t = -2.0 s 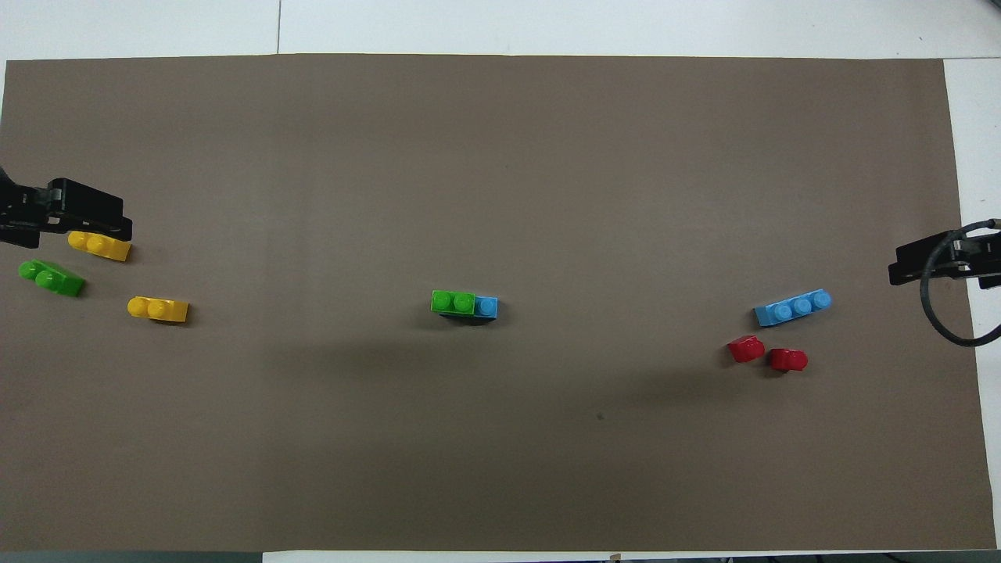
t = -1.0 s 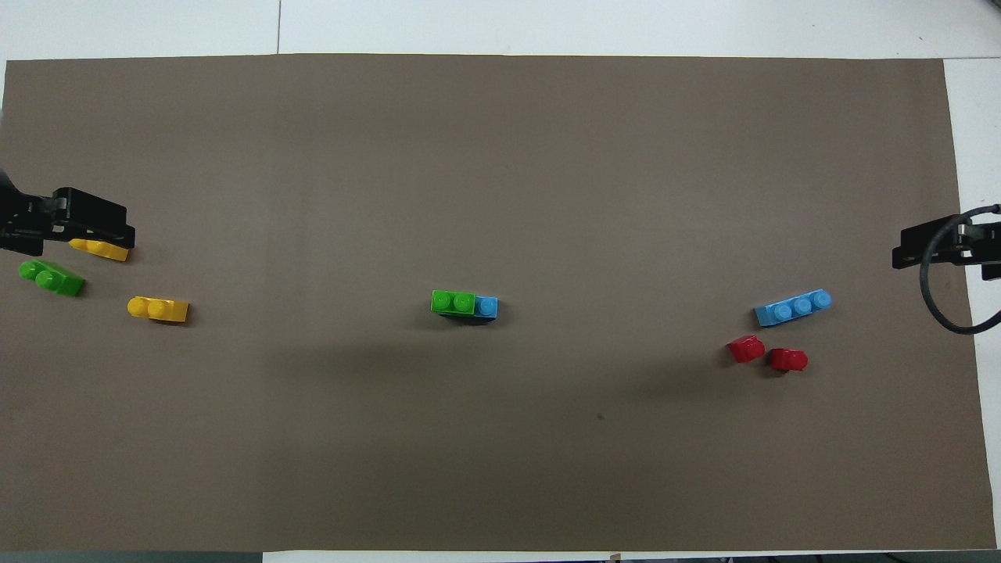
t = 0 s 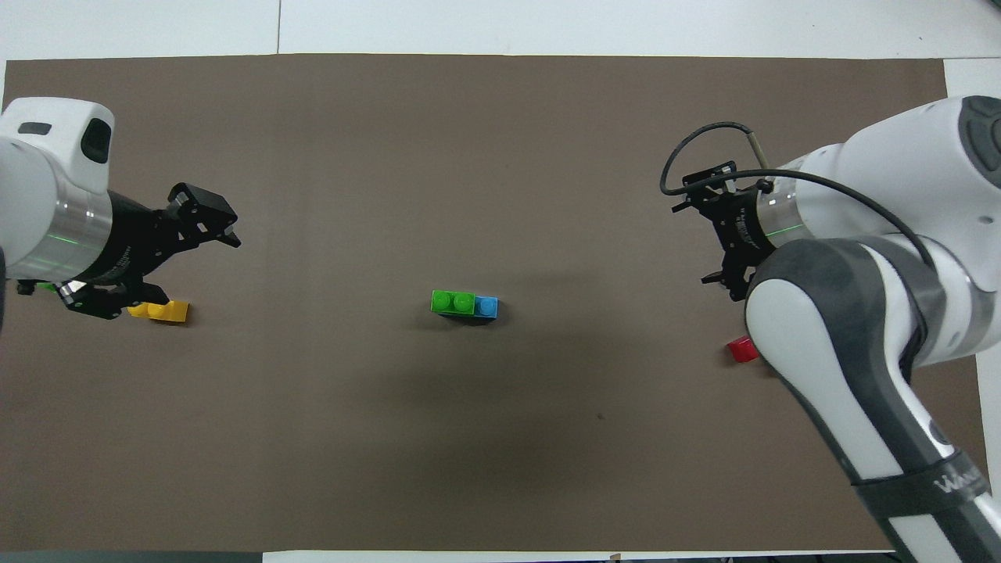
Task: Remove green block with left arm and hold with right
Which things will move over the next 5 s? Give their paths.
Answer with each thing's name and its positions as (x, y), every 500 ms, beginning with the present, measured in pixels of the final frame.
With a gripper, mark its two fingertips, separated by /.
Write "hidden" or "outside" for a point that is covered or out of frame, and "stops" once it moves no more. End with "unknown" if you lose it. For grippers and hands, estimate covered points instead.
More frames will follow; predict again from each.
robot's left gripper: (226, 238)/(158, 290) (317, 243)/(284, 314) (380, 255)/(370, 325) (399, 256)/(399, 320) (417, 259)/(420, 320) (446, 277)/(449, 335) (443, 280)/(446, 337) stops
robot's right gripper: (712, 274)/(683, 210) (595, 302)/(590, 236) (550, 318)/(550, 255) (542, 335)/(533, 275) (527, 316)/(518, 258) (514, 311)/(506, 255) (496, 314)/(490, 259) (484, 318)/(481, 263) (486, 317)/(485, 262) (488, 315)/(487, 263) (482, 301)/(483, 280)

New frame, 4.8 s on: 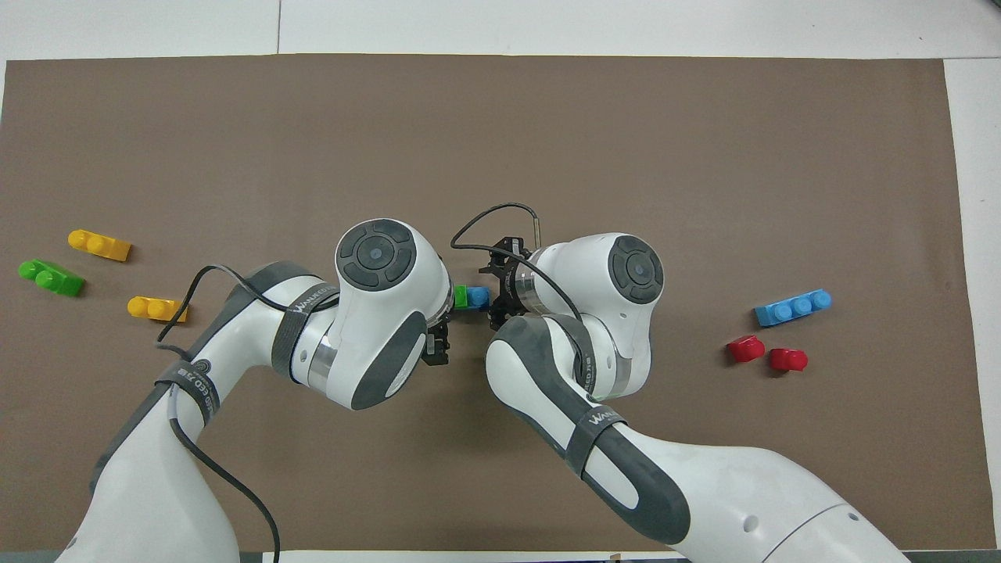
green block: (446, 296) (444, 294) (442, 292) (438, 288) (406, 277) (327, 254) (247, 246) (175, 240) (175, 238) (182, 235) (188, 230)
long blue block: (460, 299) (458, 296) (456, 294) (455, 293) (455, 290) (492, 264) (627, 262) (760, 266) (746, 266) (733, 263) (730, 263)
robot's left gripper: (438, 285)/(442, 342) (439, 280)/(443, 337) (438, 280)/(440, 303) (437, 279)/(438, 301) (405, 267)/(407, 289) (321, 241)/(321, 265) (222, 226)/(216, 250) (176, 224)/(165, 245) (175, 225)/(163, 244) (183, 217)/(171, 235) (189, 214)/(179, 232)
robot's right gripper: (486, 309)/(485, 271) (483, 300)/(483, 279) (480, 302)/(482, 282) (480, 302)/(481, 282) (482, 299)/(483, 279) (515, 275)/(515, 254) (664, 243)/(660, 219) (789, 270)/(785, 248) (770, 271)/(765, 250) (758, 265)/(754, 245) (764, 268)/(755, 233)

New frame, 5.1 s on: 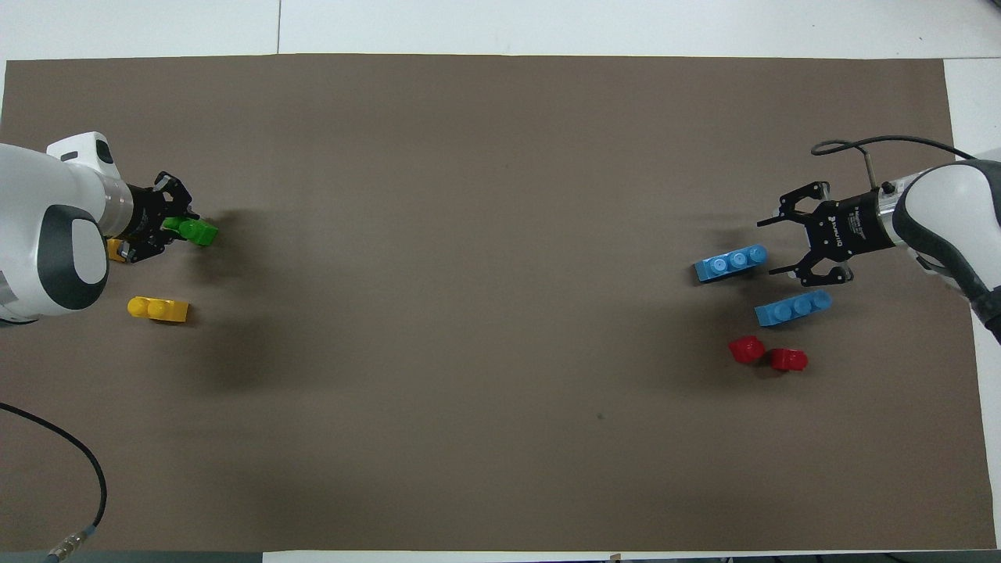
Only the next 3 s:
robot's left gripper: (190, 214)/(180, 232) (187, 202)/(170, 236) (181, 188)/(152, 235) (174, 193)/(128, 236) (155, 223)/(87, 253) (122, 270)/(36, 281) (111, 258)/(23, 268)
robot's right gripper: (770, 268)/(759, 227) (851, 265)/(805, 212) (941, 253)/(868, 221) (970, 242)/(888, 228) (958, 233)/(874, 226) stops

